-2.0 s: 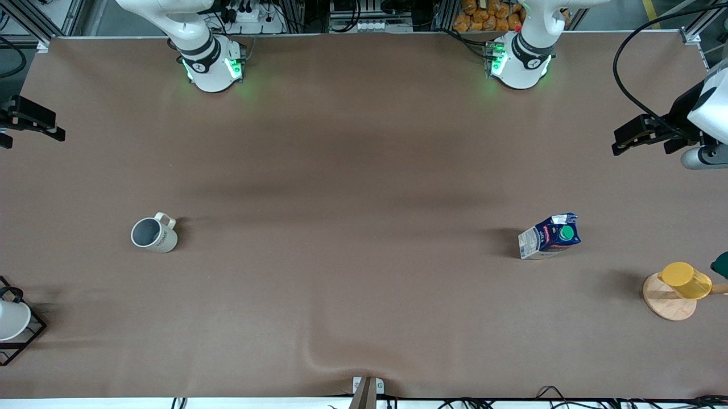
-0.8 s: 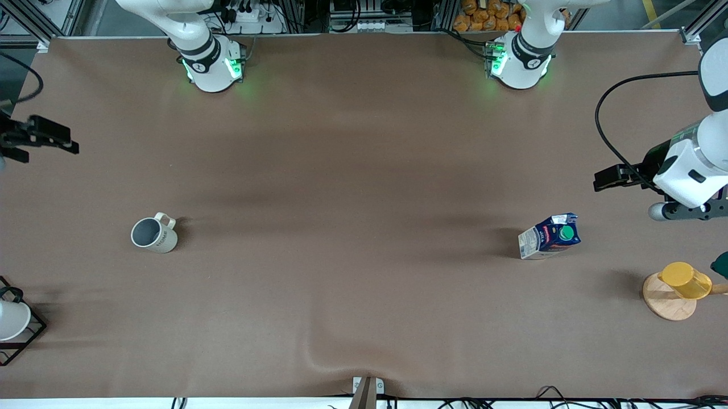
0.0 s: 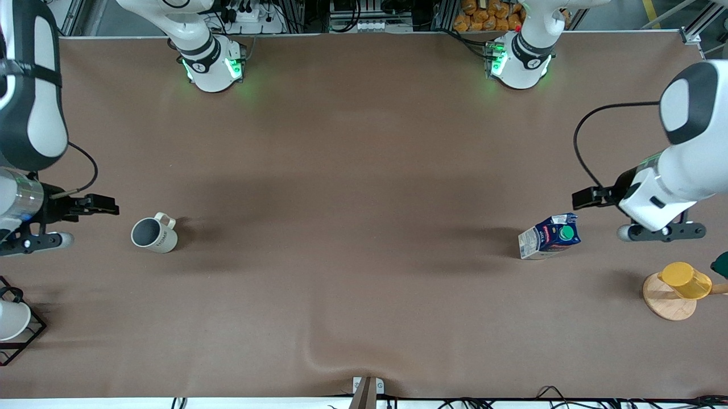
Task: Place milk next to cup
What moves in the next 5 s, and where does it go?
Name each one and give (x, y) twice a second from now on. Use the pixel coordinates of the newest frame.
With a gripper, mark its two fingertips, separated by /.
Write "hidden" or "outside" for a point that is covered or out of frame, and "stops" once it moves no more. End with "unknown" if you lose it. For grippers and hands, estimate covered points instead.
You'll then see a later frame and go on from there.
grey cup with handle: (154, 233) (154, 233) (154, 233) (154, 233) (155, 233) (167, 233) (200, 231) (262, 226) (324, 220) (366, 217) (371, 217)
blue and white milk carton: (549, 236) (549, 236) (549, 236) (549, 236) (549, 236) (549, 236) (550, 236) (550, 236) (550, 235) (532, 227) (487, 206)
robot's left gripper: (576, 206)/(617, 204) (566, 219)/(604, 217) (554, 232)/(591, 231) (549, 235)/(585, 234) (547, 234)/(583, 232) (546, 232)/(581, 231) (546, 232)/(580, 231) (553, 233)/(568, 232) (559, 237)/(573, 236) (542, 217)/(557, 217) (486, 191)/(502, 192)
robot's right gripper: (77, 217)/(115, 210) (93, 225)/(125, 219) (105, 237)/(133, 230) (121, 243)/(137, 239) (135, 246)/(146, 243) (143, 243)/(144, 242) (171, 235)/(172, 235) (265, 218)/(266, 218) (331, 206)/(332, 207) (352, 210)/(353, 211) (350, 209)/(359, 214)

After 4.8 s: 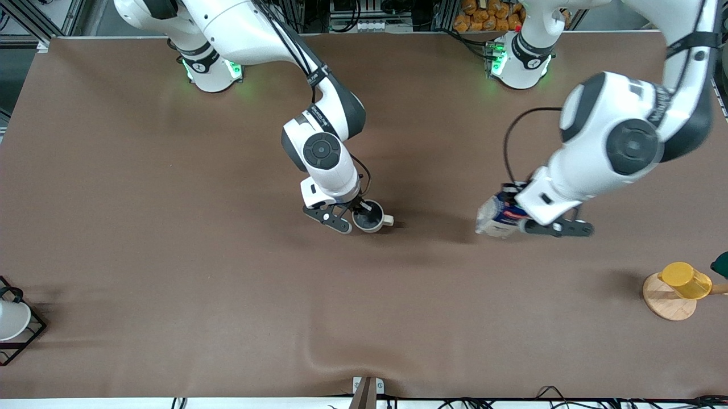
blue and white milk carton: (502, 214) (462, 194) (424, 176) (399, 170) (382, 167) (377, 170) (374, 173) stops
robot's left gripper: (511, 202)/(526, 203) (464, 181)/(479, 181) (421, 159)/(436, 159) (395, 156)/(410, 155) (376, 152)/(389, 152) (374, 164)/(388, 164) (370, 166)/(383, 165) (366, 170)/(379, 169) (363, 172)/(380, 171) (353, 174)/(387, 171) (397, 166)/(437, 158)
robot's right gripper: (354, 210)/(356, 211) (344, 207)/(365, 217) (321, 200)/(350, 214) (234, 217)/(268, 227) (149, 221)/(184, 222) (81, 220)/(119, 212) (52, 194)/(93, 184) (46, 161)/(88, 156) (36, 150)/(79, 147) stops

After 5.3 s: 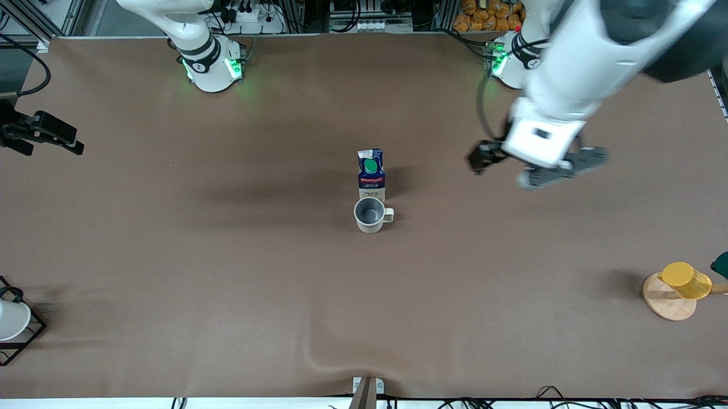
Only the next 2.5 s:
robot's left gripper: (481, 172)/(524, 158) (571, 175)/(617, 166) (620, 153)/(671, 148) (628, 145)/(679, 142) stops

